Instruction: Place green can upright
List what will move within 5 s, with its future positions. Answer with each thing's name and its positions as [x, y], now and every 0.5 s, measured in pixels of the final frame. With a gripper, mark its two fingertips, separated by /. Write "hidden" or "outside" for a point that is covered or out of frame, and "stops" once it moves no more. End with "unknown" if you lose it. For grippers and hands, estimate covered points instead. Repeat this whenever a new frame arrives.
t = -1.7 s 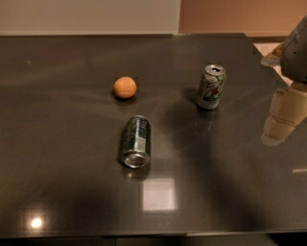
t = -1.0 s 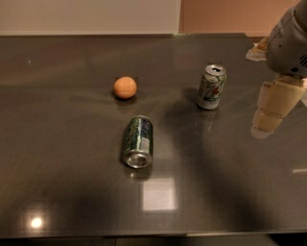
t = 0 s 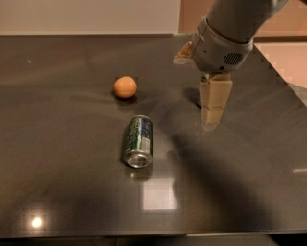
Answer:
green can: [140, 142] [139, 142] [139, 142] [136, 142] [136, 142] [137, 142] [138, 142] [138, 142] [138, 136] [138, 127] [138, 112]
robot gripper: [175, 61]/[208, 129] [150, 73]/[195, 135] [125, 84]/[181, 140] [110, 100]/[177, 143] [104, 112]/[176, 144] [103, 122]/[177, 144] [102, 133]/[177, 144] [115, 140]/[164, 145] [121, 135]/[156, 141] [120, 124]/[156, 132] [120, 109]/[155, 118]

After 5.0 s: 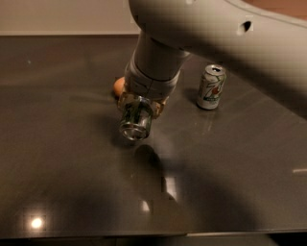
green can: [138, 112] [139, 112] [138, 111] [137, 109] [137, 108] [135, 106] [133, 106] [132, 105] [135, 105] [140, 107] [146, 111]
robot gripper: [120, 109]/[155, 118] [120, 109]/[156, 117] [119, 110]/[154, 110] [117, 110]/[151, 103] [116, 108]/[146, 98] [113, 106]/[140, 94] [111, 105]/[137, 93] [110, 105]/[136, 92] [113, 105]/[137, 91] [121, 108]/[141, 92] [129, 114]/[144, 95]

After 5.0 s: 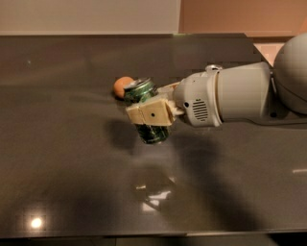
green can: [146, 111] [154, 116] [158, 116] [161, 116] [168, 118] [177, 122] [187, 127] [195, 131] [200, 134] [203, 136] [205, 138]
robot gripper: [129, 114]/[144, 95] [139, 123]/[151, 100] [143, 124]/[155, 101] [146, 123]/[159, 100] [155, 125]/[168, 104] [164, 129]/[177, 108] [174, 135]/[187, 113] [182, 138]/[195, 116] [186, 140]/[200, 119] [190, 142]/[203, 121] [192, 145]/[206, 123]

